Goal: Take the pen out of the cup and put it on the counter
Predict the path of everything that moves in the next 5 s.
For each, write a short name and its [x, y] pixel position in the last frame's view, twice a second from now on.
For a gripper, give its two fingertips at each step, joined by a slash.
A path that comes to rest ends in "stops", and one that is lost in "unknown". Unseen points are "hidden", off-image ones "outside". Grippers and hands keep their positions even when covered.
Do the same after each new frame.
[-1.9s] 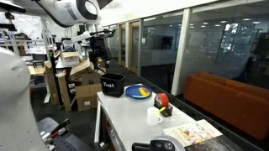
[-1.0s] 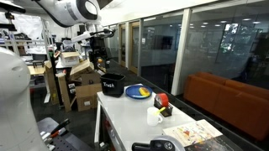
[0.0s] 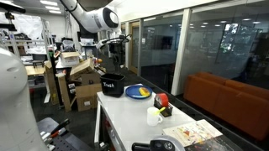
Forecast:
gripper: [122, 72]/[117, 71] [128, 80]/[127, 79] [138, 84]/[137, 82] [151, 86]/[150, 85] [156, 88]/[154, 86] [155, 89]/[154, 87] [151, 98]/[152, 96] [155, 102]/[158, 99] [160, 105]/[164, 102] [163, 109]/[166, 106] [161, 109]/[164, 106]

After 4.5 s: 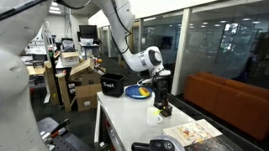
yellow highlighter pen: [157, 113] [157, 113] [157, 113] [157, 113] [157, 113] [157, 112] [159, 106] [158, 95] [149, 84] [139, 81] [134, 85]
gripper: [163, 109]/[166, 106] [161, 109]/[164, 106] [161, 112]/[164, 109] [163, 115]/[165, 113] [164, 115]/[165, 114] [165, 114]/[165, 113] [170, 103]/[170, 102] [170, 93]/[170, 93] [158, 79]/[158, 78] [148, 77]/[147, 77] [142, 82]/[141, 82]

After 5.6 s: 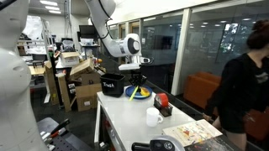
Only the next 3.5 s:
yellow highlighter pen: [134, 94] [133, 100] [133, 104] [133, 110] [135, 115] [140, 117] stops
gripper: [140, 92]/[138, 92] [139, 98]/[137, 98] [139, 102]/[137, 102] [138, 106]/[137, 106] [139, 106]/[136, 105] [143, 105]/[133, 103] [148, 101]/[138, 99] [150, 97]/[142, 95]

